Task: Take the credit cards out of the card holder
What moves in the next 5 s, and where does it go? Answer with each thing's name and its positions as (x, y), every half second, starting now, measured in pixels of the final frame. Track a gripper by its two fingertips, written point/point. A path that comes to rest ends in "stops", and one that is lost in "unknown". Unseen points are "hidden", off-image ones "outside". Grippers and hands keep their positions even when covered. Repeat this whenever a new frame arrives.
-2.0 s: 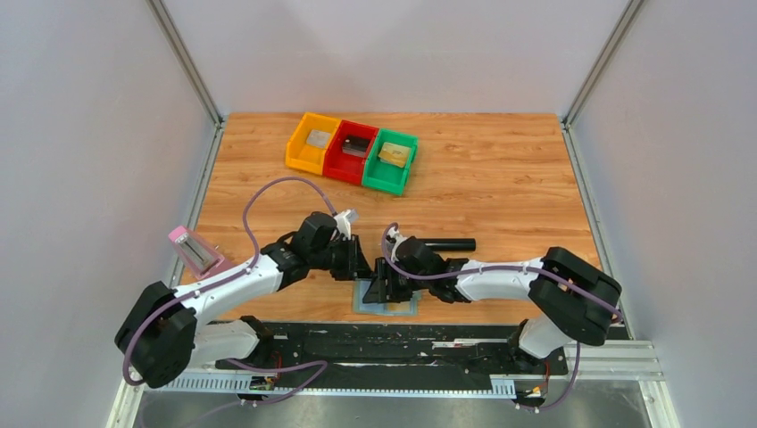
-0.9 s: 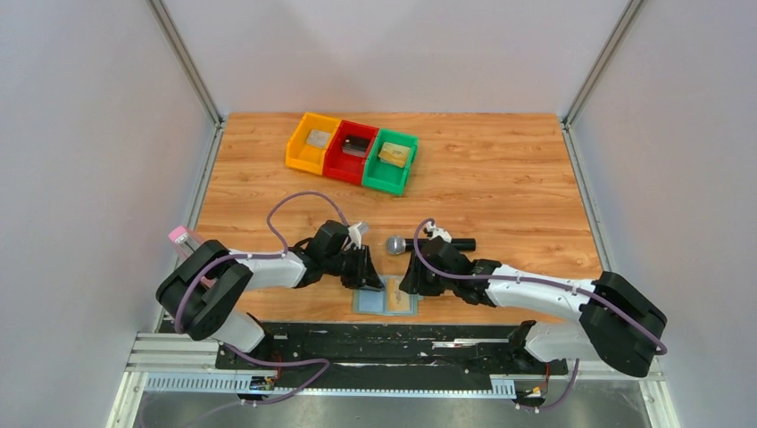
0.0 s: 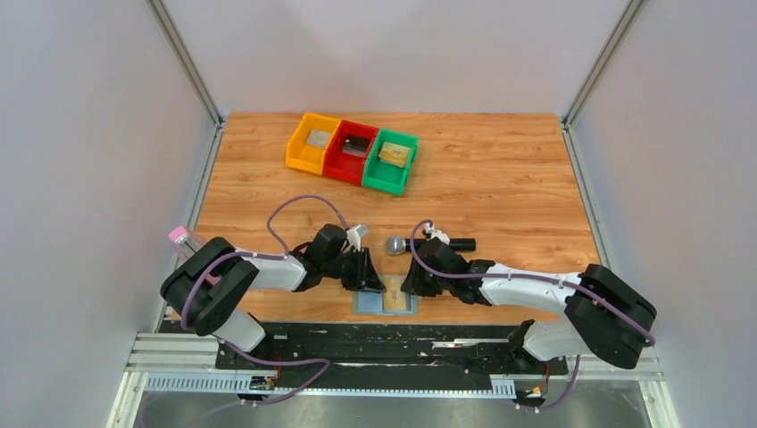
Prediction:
gold credit card: (396, 294) (396, 294) (395, 294) (389, 294) (383, 294) (376, 291) stops
robot's left gripper: (381, 290)/(386, 289) (385, 292)/(386, 291) (384, 293)/(384, 293) (381, 293)/(381, 293) (373, 292)/(373, 292) (362, 281)/(362, 281) (362, 271)/(362, 271) (350, 272)/(357, 270) (358, 275)/(367, 274) (361, 279)/(367, 278) (364, 279)/(367, 279)
robot's right gripper: (402, 288)/(406, 288) (402, 288)/(405, 288) (403, 288)/(405, 288) (404, 287)/(406, 288) (404, 287)/(406, 287) (408, 289)/(411, 289) (399, 272)/(408, 271) (390, 281)/(397, 281) (384, 284)/(389, 283) stops

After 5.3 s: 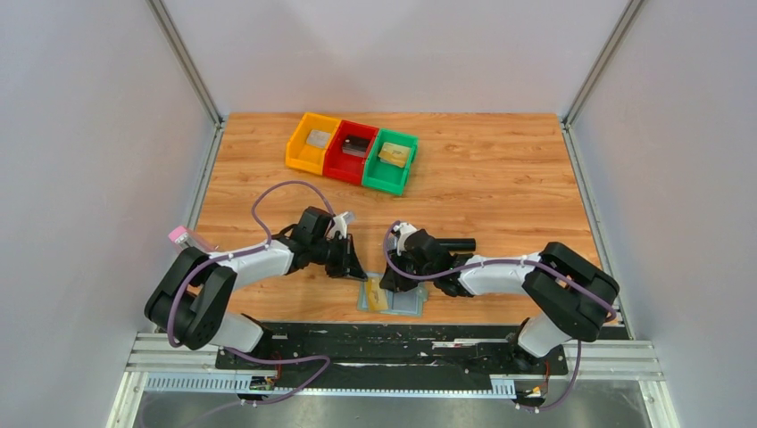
gold credit card: (376, 294) (374, 282) (375, 265) (375, 261) (375, 260) (377, 258) (382, 252) (386, 247) (389, 227) (390, 173) (395, 155)
robot's left gripper: (367, 279)/(367, 279) (366, 264)/(366, 264) (366, 255)/(366, 255) (366, 253)/(366, 253) (364, 252)/(364, 252) (366, 254)/(366, 254) (364, 260)/(370, 258) (369, 264)/(369, 264) (375, 229)/(375, 229) (378, 159)/(378, 159) (388, 144)/(388, 144)
robot's right gripper: (380, 284)/(384, 283) (377, 271)/(395, 265) (371, 280)/(392, 274) (368, 278)/(390, 271) (368, 278)/(389, 270) (375, 274)/(385, 268) (381, 276)/(389, 264) (382, 281)/(390, 266) (395, 267)/(419, 244) (424, 252)/(451, 236) (420, 246)/(450, 232)

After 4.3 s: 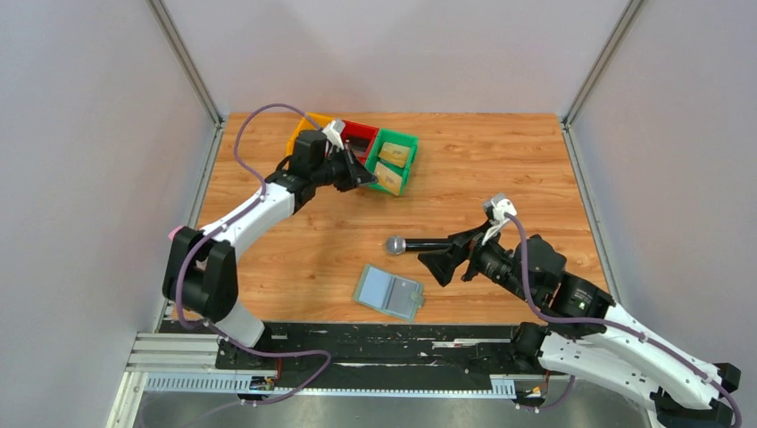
gold credit card: (388, 179) (393, 161) (396, 149) stops
robot's left gripper: (376, 179)/(376, 179) (385, 140)/(385, 140) (390, 145)/(390, 145) (388, 148)/(392, 146) (388, 135)/(396, 132) (377, 154)/(387, 150) (366, 230)/(378, 228) (355, 272)/(369, 272) (360, 283)/(370, 283) (370, 292)/(375, 291) (374, 289)/(381, 288)
robot's right gripper: (420, 255)/(447, 237) (422, 249)/(451, 235) (418, 243)/(450, 229) (420, 239)/(452, 226) (421, 239)/(453, 226) (418, 246)/(448, 241) (420, 272)/(439, 271) (400, 293)/(411, 293) (395, 293)/(408, 294) (405, 295)/(419, 296) (410, 295)/(424, 296)

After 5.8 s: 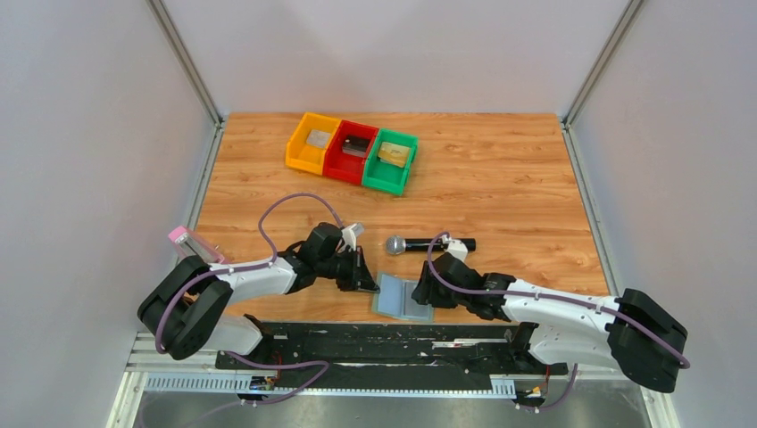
robot's left gripper: (379, 290)/(379, 290) (381, 291)/(381, 291) (381, 292)/(381, 292) (381, 293)/(381, 293) (380, 293)/(380, 293) (375, 295)/(379, 294) (368, 287)/(375, 286) (386, 284)/(393, 284) (398, 292)/(404, 292) stops

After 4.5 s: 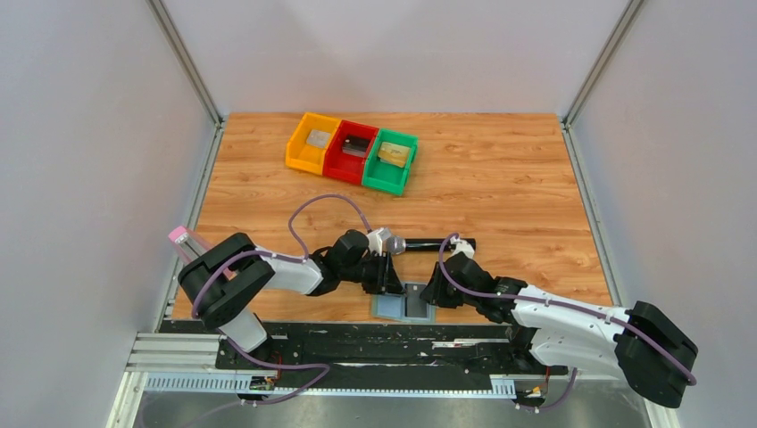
black credit card: (416, 300) (415, 300) (415, 299) (414, 299) (412, 299) (403, 296) (400, 293) (399, 288) (399, 283) (399, 291) (397, 304)
robot's left gripper: (402, 294)/(407, 294) (402, 295)/(408, 294) (404, 295)/(408, 295) (406, 297)/(406, 297) (403, 295)/(403, 295) (396, 291)/(396, 291) (392, 291)/(392, 291) (391, 286)/(391, 286) (390, 279)/(390, 279) (385, 280)/(387, 280) (378, 280)/(385, 284)
robot's right gripper: (422, 295)/(426, 296) (420, 295)/(423, 295) (420, 295)/(423, 295) (420, 295)/(423, 295) (420, 293)/(423, 294) (422, 293)/(426, 293) (411, 291)/(421, 291) (396, 289)/(414, 283) (395, 293)/(403, 288) (404, 297)/(404, 297) (404, 315)/(404, 315)

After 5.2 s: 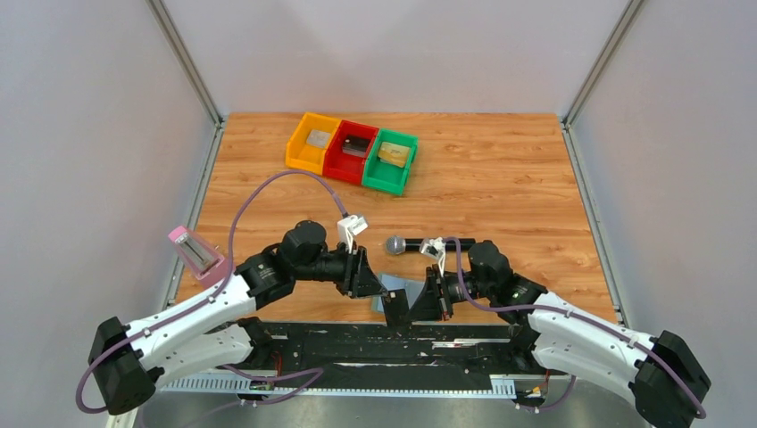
black credit card: (396, 309) (396, 310) (378, 261) (339, 170) (341, 137) (347, 138) (353, 139) stops
robot's left gripper: (380, 287)/(387, 292) (386, 296)/(386, 296) (369, 252)/(369, 252) (320, 159)/(320, 159) (329, 133)/(329, 133) (339, 131)/(339, 131) (342, 135)/(343, 135) (345, 132)/(347, 129) stops
robot's right gripper: (404, 317)/(404, 317) (404, 319)/(404, 318) (409, 307)/(417, 285) (408, 297)/(421, 281) (396, 283)/(413, 268) (391, 278)/(410, 264) (390, 275)/(410, 260) (390, 272)/(410, 258) (391, 270)/(410, 256) (392, 267)/(413, 254) (396, 265)/(420, 260)

